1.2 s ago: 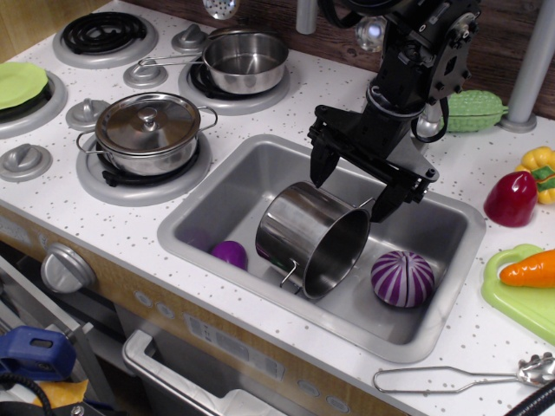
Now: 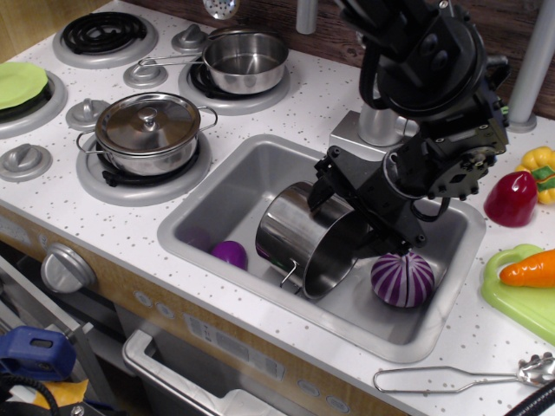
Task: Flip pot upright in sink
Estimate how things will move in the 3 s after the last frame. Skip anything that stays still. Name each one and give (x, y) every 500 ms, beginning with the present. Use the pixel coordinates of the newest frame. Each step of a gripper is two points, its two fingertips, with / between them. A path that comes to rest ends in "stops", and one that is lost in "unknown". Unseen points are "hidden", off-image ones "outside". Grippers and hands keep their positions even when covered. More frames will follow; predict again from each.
tall steel pot: (313, 240) (313, 239) (310, 237) (323, 241) (336, 242) (325, 237) (307, 237)
black robot gripper: (311, 210)/(358, 254) (300, 209)/(339, 256) (294, 204)/(323, 241) (290, 209)/(307, 230) (284, 215)/(293, 224) (272, 208)/(285, 220) (253, 201)/(279, 221)

